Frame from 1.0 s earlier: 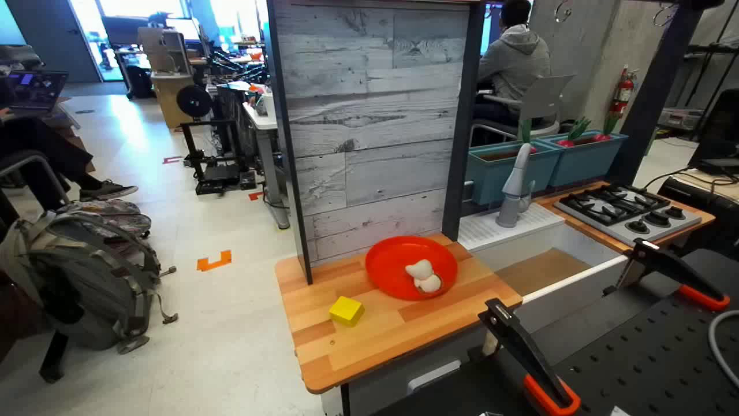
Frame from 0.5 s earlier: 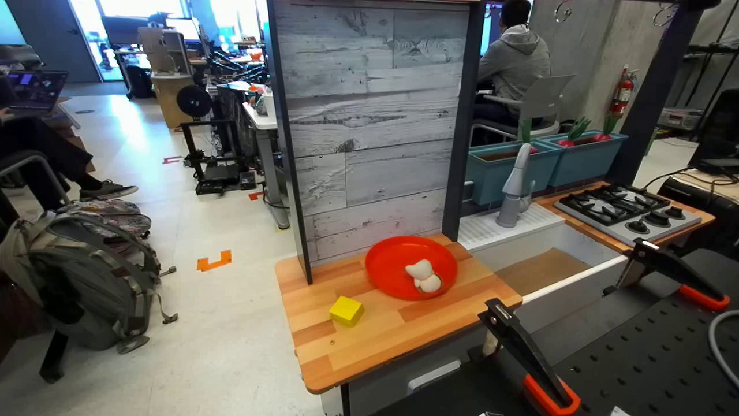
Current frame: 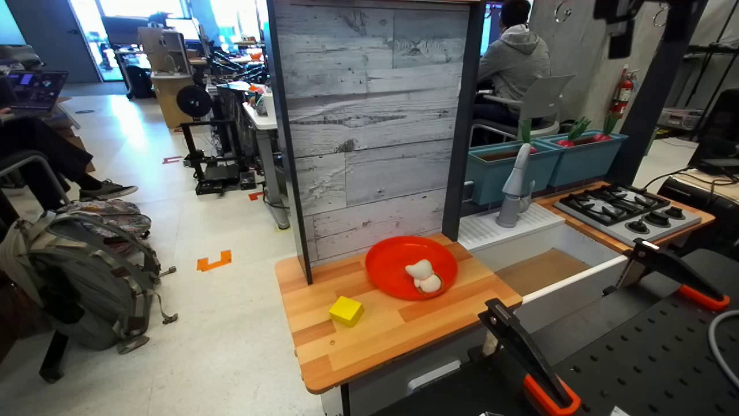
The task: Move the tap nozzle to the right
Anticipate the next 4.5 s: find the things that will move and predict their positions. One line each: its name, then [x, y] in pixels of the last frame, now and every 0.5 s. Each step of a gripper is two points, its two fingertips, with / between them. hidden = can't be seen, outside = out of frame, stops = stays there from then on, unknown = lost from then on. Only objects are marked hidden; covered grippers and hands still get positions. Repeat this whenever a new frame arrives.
grey toy tap faucet: [515, 184] [515, 184] [515, 184] [515, 184] [515, 184] [518, 184] [526, 184] stops
gripper: [675, 40]/[624, 56] [606, 121]/[553, 123] [577, 150]/[529, 143] [551, 163]/[506, 156] [531, 170]/[508, 167] [526, 171]/[515, 169] [551, 171]/[541, 172] [562, 168]/[553, 170] [593, 152]/[571, 162] [595, 118]/[571, 132]

